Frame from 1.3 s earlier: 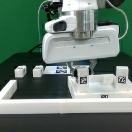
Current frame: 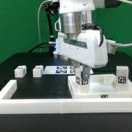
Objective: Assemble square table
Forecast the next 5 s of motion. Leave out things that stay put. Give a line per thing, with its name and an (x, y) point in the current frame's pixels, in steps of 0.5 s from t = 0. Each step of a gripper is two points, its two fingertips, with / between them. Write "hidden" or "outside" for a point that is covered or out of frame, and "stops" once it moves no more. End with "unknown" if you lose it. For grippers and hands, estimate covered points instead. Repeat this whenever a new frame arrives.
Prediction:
white table leg: (122, 79) (122, 79) (122, 79) (122, 79) (122, 79) (122, 79) (122, 79) (122, 79) (123, 80) (124, 81) (124, 81)
white square tabletop: (99, 88) (99, 88) (99, 88) (99, 88) (99, 88) (99, 88) (99, 89) (99, 89) (100, 89) (102, 90) (102, 90)
gripper: (79, 75)/(85, 78) (80, 75)/(84, 78) (74, 74)/(91, 78) (71, 76)/(94, 77) (70, 77)/(94, 75) (76, 77)/(89, 76) (77, 77)/(87, 76) (76, 76)/(85, 77) (78, 76)/(83, 79) (81, 76)/(84, 79) (77, 75)/(94, 79)

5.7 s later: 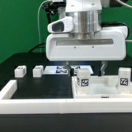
gripper: (74, 76)/(98, 76) (71, 77)/(95, 75) (77, 77)/(88, 76) (77, 76)/(88, 76) (79, 76)/(88, 77) (83, 76)/(87, 78) (83, 75)/(89, 79) (80, 74)/(98, 77) (74, 75)/(97, 76) (73, 76)/(98, 75) (76, 76)/(91, 75)

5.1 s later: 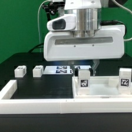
white table leg: (84, 82) (83, 83) (80, 83) (79, 83) stops
white table leg: (125, 82) (125, 82) (123, 83) stops
gripper: (76, 76)/(91, 75) (78, 76)/(89, 76) (75, 75)/(85, 77) (72, 75)/(88, 77) (73, 74)/(97, 76) (73, 73)/(97, 75) (75, 73)/(98, 74) (67, 74)/(89, 75) (64, 75)/(87, 75) (61, 77)/(84, 77) (62, 79)/(84, 79)

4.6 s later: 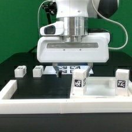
white table leg: (79, 83) (79, 83) (79, 83) (79, 83) (79, 83) (78, 83) (78, 83) (81, 82) (84, 80) (93, 78) (94, 76)
white table leg: (122, 83) (122, 83) (122, 83) (122, 83) (121, 83) (121, 82) (121, 82) (122, 80) (117, 76) (112, 71) (102, 68)
white square tabletop: (101, 91) (101, 91) (101, 91) (100, 91) (100, 91) (99, 91) (99, 91) (98, 89) (93, 87) (87, 85) (81, 84)
gripper: (61, 77)/(84, 78) (61, 79)/(83, 79) (60, 84)/(81, 84) (60, 88)/(81, 89) (67, 88)/(75, 88) (70, 88)/(72, 88) (70, 88)/(72, 88) (69, 88)/(71, 88) (66, 88)/(68, 88) (68, 88)/(69, 88) (69, 89)/(70, 89)

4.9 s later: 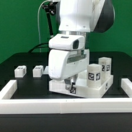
white table leg: (94, 77) (94, 75) (94, 73) (90, 71) (91, 69) (89, 70) (88, 71) (89, 72) (91, 72) (93, 73) (97, 73)
white table leg: (105, 69) (93, 68) (80, 67) (67, 67) (64, 67) (58, 67) (54, 67) (56, 69) (58, 72) (60, 72) (63, 72)
white square tabletop: (82, 84) (78, 84) (74, 84) (67, 86) (67, 85) (68, 86) (69, 87) (70, 88) (71, 90) (72, 90) (76, 90)
gripper: (70, 89)/(71, 89) (68, 89)/(69, 89) (79, 92)/(78, 92) (76, 93)/(74, 92) (88, 91)/(86, 90) (88, 91)/(86, 90) (97, 88)/(95, 88) (90, 90)/(88, 89) (94, 89)/(91, 89) (102, 91)/(99, 91) (109, 90)/(107, 90)

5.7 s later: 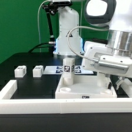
white table leg: (103, 72) (106, 73) (109, 73) stops
white table leg: (69, 71) (71, 73) (74, 73) stops
white square tabletop: (86, 89) (93, 90) (95, 90) stops
gripper: (113, 90)/(111, 89) (119, 89)/(117, 89) (120, 89)/(118, 89) (122, 89)/(120, 88) (120, 90)/(110, 87) (124, 85)/(102, 80) (116, 76)/(93, 71) (113, 78)/(91, 72) (98, 75)/(80, 70) (90, 73)/(79, 69) (83, 72)/(80, 69)

